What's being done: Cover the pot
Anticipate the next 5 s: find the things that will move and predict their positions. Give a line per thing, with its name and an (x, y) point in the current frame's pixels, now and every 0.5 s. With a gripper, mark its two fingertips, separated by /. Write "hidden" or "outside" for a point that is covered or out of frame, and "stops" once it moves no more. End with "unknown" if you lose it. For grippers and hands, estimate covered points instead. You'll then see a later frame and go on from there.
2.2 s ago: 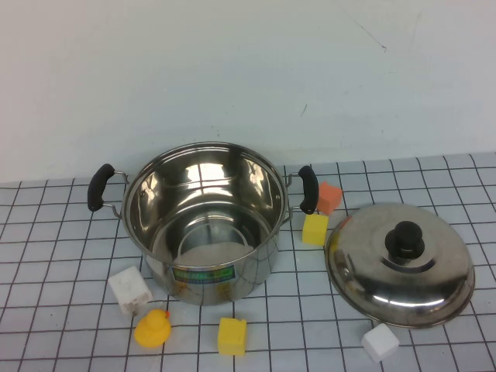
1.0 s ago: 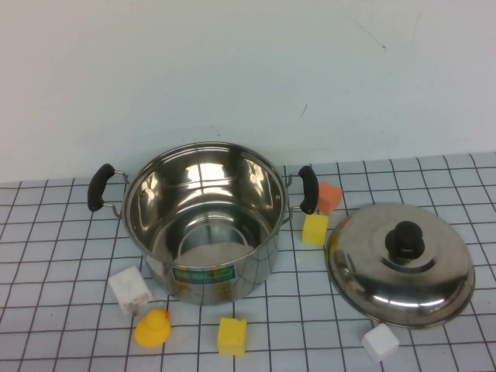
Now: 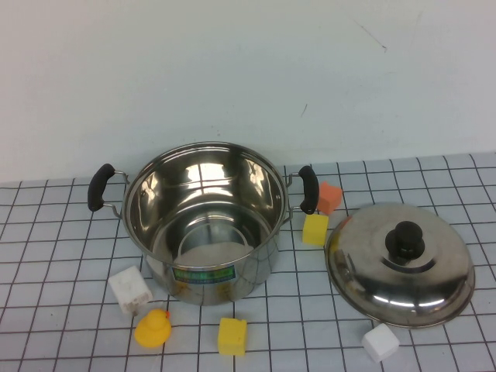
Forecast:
steel pot lid with black knob: (400, 264) (400, 264) (400, 264) (400, 264) (415, 249) (452, 210) (404, 145) (275, 150) (211, 183) (207, 193) (206, 195)
robot's right gripper: outside (460, 150)/outside (393, 221)/(432, 207) (390, 239)/(427, 229) (388, 238)/(414, 231) (438, 173)/(467, 163) (438, 77)/(470, 64) (211, 118)/(232, 101) (187, 147)/(207, 132) (180, 162)/(200, 148) (180, 161)/(200, 147)

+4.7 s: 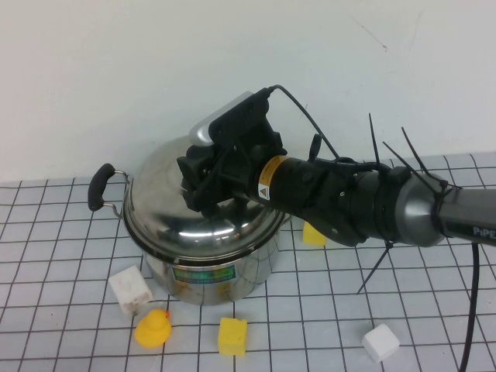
robot's right gripper: (180, 161)/(200, 147) (180, 161)/(200, 147) (180, 162)/(200, 148) (176, 170)/(197, 156) (174, 174)/(197, 152) (174, 172)/(197, 147) (175, 146)/(209, 116) (296, 89)/(298, 88) outside outside outside

